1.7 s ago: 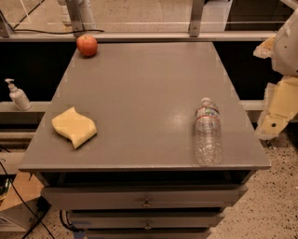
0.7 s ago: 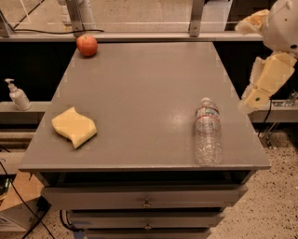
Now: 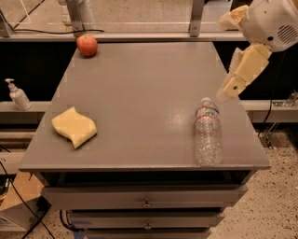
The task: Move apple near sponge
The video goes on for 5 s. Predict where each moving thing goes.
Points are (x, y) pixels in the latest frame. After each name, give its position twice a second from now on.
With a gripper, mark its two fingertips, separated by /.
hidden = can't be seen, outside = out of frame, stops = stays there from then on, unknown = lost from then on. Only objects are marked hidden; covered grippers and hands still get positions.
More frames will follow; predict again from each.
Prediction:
robot gripper: (221, 98)/(219, 23) (196, 94)/(200, 25) (172, 90)/(181, 28) (144, 81)/(160, 28) (131, 76)/(151, 27) (115, 72)/(137, 28) (102, 69)/(127, 30) (94, 65)/(120, 31) (90, 61)/(114, 32) (86, 62)/(109, 34) (81, 62)/(104, 36)

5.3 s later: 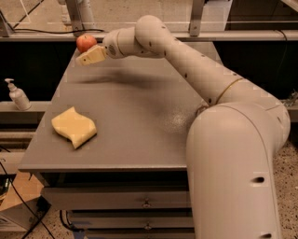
red apple: (87, 46) (87, 46) (87, 46) (87, 46) (87, 46) (84, 47) (85, 47) (85, 41) (84, 28) (89, 24) (95, 33)
robot gripper: (78, 62)/(101, 37) (74, 59)/(96, 36) (70, 57)/(91, 35) (67, 55)/(88, 34) (67, 56)/(88, 34) (73, 52)/(84, 39) (76, 50)/(83, 41) (77, 44)/(84, 34) (77, 34)/(83, 22) (82, 30)/(88, 17) (89, 40)/(94, 25)

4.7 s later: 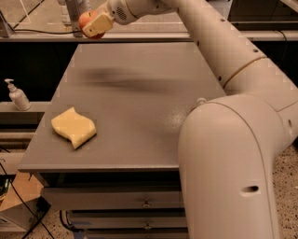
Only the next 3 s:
red apple: (92, 25) (97, 37) (95, 57) (92, 79) (90, 94) (92, 96) (94, 98)
robot gripper: (85, 32)/(91, 18) (90, 44)/(95, 29) (89, 64)/(94, 49) (86, 84)/(91, 70) (85, 98)/(89, 85) (86, 101)/(91, 87) (88, 104)/(92, 89)

